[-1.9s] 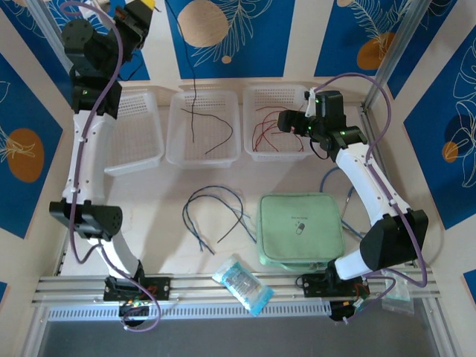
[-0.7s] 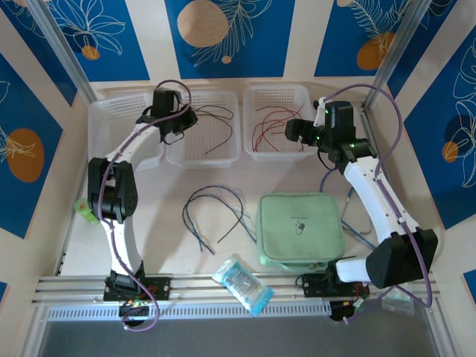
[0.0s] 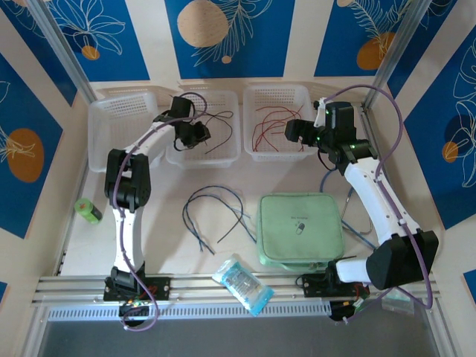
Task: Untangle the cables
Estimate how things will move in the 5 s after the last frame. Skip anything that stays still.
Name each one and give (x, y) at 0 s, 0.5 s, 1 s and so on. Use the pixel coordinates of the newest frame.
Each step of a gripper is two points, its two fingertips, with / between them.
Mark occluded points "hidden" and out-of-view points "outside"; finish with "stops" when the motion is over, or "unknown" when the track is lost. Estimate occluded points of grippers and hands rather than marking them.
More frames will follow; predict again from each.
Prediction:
black cable: (214, 210) (214, 210) (214, 210) (214, 210) (214, 210) (214, 210) (214, 210) (214, 210) (213, 208) (214, 206) (213, 198)
robot's left gripper: (205, 140)/(209, 138) (188, 113)/(202, 107) (176, 148)/(191, 143) (168, 196)/(180, 192) (171, 213)/(182, 208) (172, 214)/(183, 209) (172, 217)/(183, 211) (171, 217)/(181, 211) (171, 217)/(181, 211) (171, 212)/(181, 205) (173, 190)/(183, 184)
robot's right gripper: (291, 127)/(315, 130) (290, 128)/(313, 131) (260, 162)/(282, 160) (234, 195)/(248, 191) (229, 213)/(235, 209) (227, 231)/(233, 220) (228, 235)/(230, 222) (230, 237)/(230, 224) (229, 230)/(229, 226) (227, 225)/(227, 224) (222, 195)/(222, 194)

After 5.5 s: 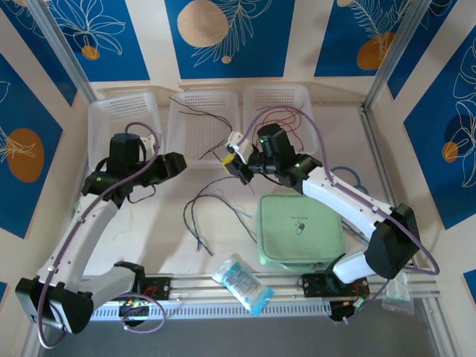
black cable: (213, 190) (216, 186) (220, 181) (224, 176) (224, 174) (225, 175) (226, 172) (236, 155) (245, 133) (259, 117) (279, 113)
light blue cable: (215, 199) (218, 195) (221, 190) (224, 185) (224, 184) (225, 184) (226, 181) (227, 171) (218, 148) (200, 134) (182, 129)
robot's left gripper: (176, 168)/(186, 163) (184, 154)/(193, 150) (200, 150)/(209, 147) (227, 148)/(233, 143) (238, 145)/(241, 137) (240, 143)/(241, 136) (241, 141)/(241, 141) (232, 140)/(232, 140) (200, 124)/(200, 124) (169, 123)/(169, 123) (137, 126)/(137, 126)
robot's right gripper: (224, 163)/(224, 163) (229, 132)/(229, 132) (234, 114)/(234, 114) (233, 117)/(233, 117) (235, 115)/(235, 115) (236, 116)/(236, 116) (241, 114)/(241, 113) (266, 101)/(266, 101) (297, 98)/(297, 98) (337, 95)/(337, 95) (370, 98)/(370, 98)

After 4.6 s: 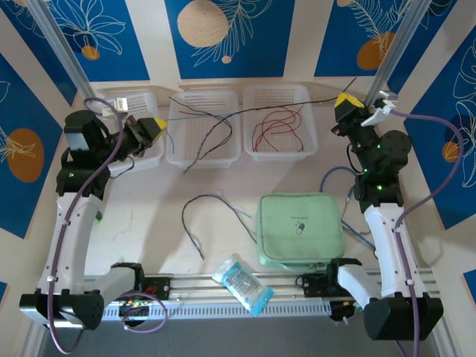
black cable: (263, 115) (283, 112) (283, 119) (300, 115) (353, 111) (334, 95) (269, 78) (244, 80) (219, 82) (207, 82) (214, 79)
light blue cable: (196, 132) (179, 129) (161, 142) (154, 152) (151, 168) (145, 161) (140, 158) (141, 162) (142, 166) stops
robot's left gripper: (164, 124)/(164, 124) (135, 129)/(135, 129) (124, 147)/(124, 147) (122, 157)/(122, 156) (124, 163)/(124, 163) (118, 149)/(118, 149) (116, 143)/(116, 143) (119, 147)/(119, 147) (125, 155)/(125, 155) (127, 158)/(127, 158) (128, 160)/(128, 160)
robot's right gripper: (344, 95)/(344, 95) (373, 98)/(373, 98) (382, 100)/(382, 100) (398, 86)/(398, 87) (409, 73)/(409, 73) (360, 54)/(360, 54) outside (205, 50)/(206, 50) (202, 19)/(202, 19) outside outside

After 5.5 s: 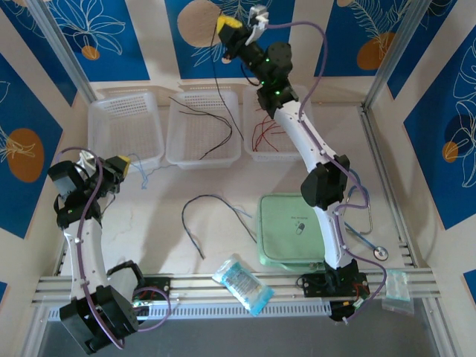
black cable: (222, 77) (223, 65) (213, 70) (198, 92) (190, 118) (194, 133) (198, 146) (199, 149) (202, 147) stops
light blue cable: (144, 170) (145, 170) (145, 170) (146, 170) (147, 171) (149, 171) (152, 173) (152, 170) (155, 162) (181, 143) (191, 135)
robot's left gripper: (129, 160)/(129, 160) (130, 160)/(130, 160) (130, 160)/(130, 160) (131, 161)/(131, 161) (132, 161)/(132, 161) (134, 163)/(134, 162) (137, 163)/(137, 163) (138, 161)/(138, 161) (140, 146)/(140, 146) (166, 123)/(166, 123) (180, 117)/(180, 117)
robot's right gripper: (220, 18)/(220, 18) outside outside (202, 31)/(202, 31) (203, 88)/(203, 88) (208, 104)/(208, 104) (213, 129)/(214, 129) (207, 131)/(216, 124) (209, 121)/(218, 109) (199, 154)/(203, 138) (199, 159)/(202, 147)

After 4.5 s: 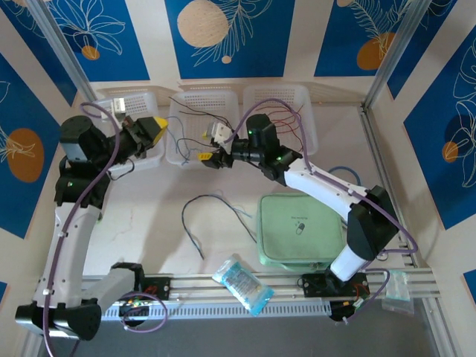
light blue cable: (181, 143) (191, 135) (196, 128) (205, 120) (209, 117) (201, 114) (161, 112) (142, 95) (140, 105) (144, 124) (124, 122)
robot's left gripper: (166, 123)/(166, 123) (180, 117)/(180, 117) (178, 109)/(178, 109) (197, 132)/(197, 132) (209, 160)/(209, 160) (164, 133)/(164, 133) (152, 79)/(152, 79) (109, 48)/(109, 48) (126, 85)/(126, 85) (131, 119)/(131, 119) (108, 98)/(108, 98)
robot's right gripper: (199, 154)/(203, 138) (199, 159)/(202, 147) (213, 147)/(213, 147) (226, 131)/(226, 131) (229, 108)/(229, 108) (242, 122)/(242, 122) (226, 148)/(233, 134) (232, 146)/(241, 131) (237, 148)/(246, 134) (240, 151)/(249, 137) (240, 154)/(249, 140)

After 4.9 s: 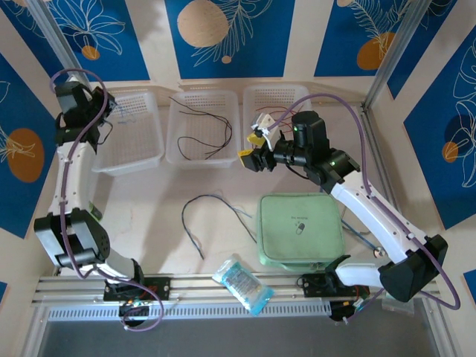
light blue cable: (122, 117) (134, 143) (133, 145) (133, 144) (131, 141) stops
robot's left gripper: (108, 97)/(108, 97) (123, 129)/(123, 129) (138, 145)/(138, 145) (128, 132)/(148, 124) (133, 109)/(152, 101) (163, 110)/(172, 104) (168, 102)/(172, 98) (168, 97)/(172, 93) (172, 97)/(172, 97) (180, 96)/(180, 96) (170, 95)/(177, 89)
robot's right gripper: (240, 153)/(249, 139) (241, 153)/(251, 139) (248, 153)/(258, 139) (254, 151)/(264, 138) (260, 151)/(270, 138) (260, 150)/(271, 138) (261, 145)/(272, 134) (263, 140)/(275, 130) (267, 139)/(279, 129) (272, 140)/(284, 128) (274, 141)/(287, 130)

